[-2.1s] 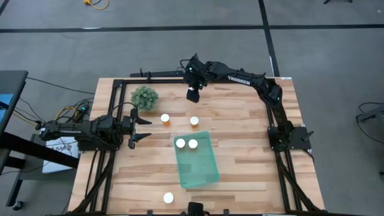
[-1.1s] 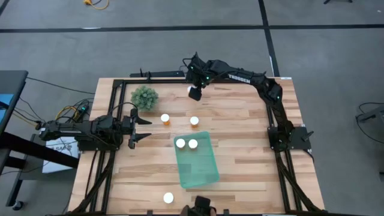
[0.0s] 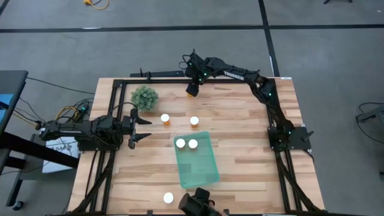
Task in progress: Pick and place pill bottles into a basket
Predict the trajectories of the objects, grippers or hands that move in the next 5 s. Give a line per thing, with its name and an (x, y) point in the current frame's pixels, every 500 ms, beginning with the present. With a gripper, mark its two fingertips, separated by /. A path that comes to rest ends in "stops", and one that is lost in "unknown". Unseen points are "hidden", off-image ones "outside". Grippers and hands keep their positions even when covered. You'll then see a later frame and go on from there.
robot's right gripper: (189, 90)/(192, 83) (190, 93)/(193, 86) (190, 94)/(193, 88) (190, 94)/(193, 88) (185, 89)/(188, 81) (186, 92)/(190, 81) (187, 100)/(191, 88) (186, 99)/(189, 88) (184, 98)/(187, 90) stops

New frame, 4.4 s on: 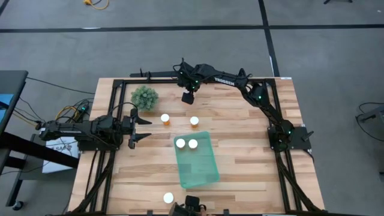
orange pill bottle with white cap: (188, 95) (188, 95) (188, 95) (191, 93) (196, 103) (202, 121) (199, 135) (199, 137) (197, 141) (193, 149) (188, 156)
robot's right gripper: (185, 98)/(187, 90) (185, 97)/(187, 92) (185, 98)/(187, 92) (188, 97)/(189, 91) (195, 98)/(196, 91) (203, 120)/(203, 112) (200, 138)/(199, 130) (199, 138)/(199, 129) (199, 140)/(199, 131) (192, 154)/(190, 145) (188, 159)/(187, 150)

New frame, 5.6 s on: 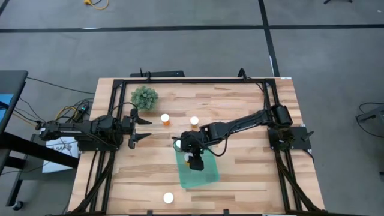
robot's right gripper: (188, 161)/(188, 154) (188, 162)/(188, 154) (186, 159)/(186, 150) (183, 158)/(180, 147) (204, 147)/(202, 136) (209, 130)/(211, 121) (204, 127)/(207, 119) (197, 126)/(201, 117) (194, 126)/(198, 115) (193, 125)/(197, 114) (192, 124)/(196, 113)

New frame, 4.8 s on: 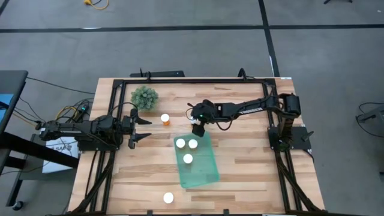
orange pill bottle with white cap: (194, 122) (195, 122) (195, 122) (195, 122) (196, 123) (198, 124) (203, 127) (213, 138) (210, 144) (206, 143) (204, 144)
robot's right gripper: (192, 125)/(196, 113) (192, 124)/(195, 113) (193, 122)/(195, 115) (193, 122)/(195, 116) (195, 125)/(197, 118) (193, 121)/(194, 113) (201, 128)/(201, 120) (215, 142)/(214, 133) (210, 147)/(210, 139) (205, 146)/(205, 138) (203, 146)/(203, 138)

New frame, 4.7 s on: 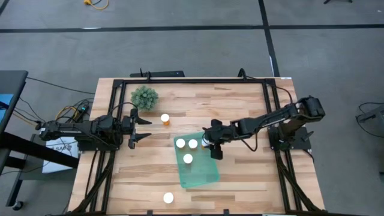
robot's right gripper: (205, 146)/(205, 139) (203, 146)/(203, 139) (202, 147)/(202, 138) (201, 150)/(200, 138) (209, 141)/(207, 127) (235, 143)/(232, 129) (243, 145)/(238, 131) (255, 145)/(247, 131) (260, 149)/(251, 135) (249, 145)/(243, 131) (238, 136)/(237, 124)

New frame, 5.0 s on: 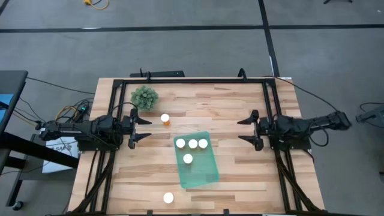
robot's left gripper: (152, 124)/(152, 134) (152, 124)/(152, 134) (152, 124)/(152, 134) (152, 124)/(151, 133) (147, 115)/(147, 125) (151, 102)/(155, 114) (150, 100)/(156, 111) (144, 108)/(150, 118) (156, 114)/(161, 125) (158, 111)/(165, 120) (160, 114)/(167, 122)

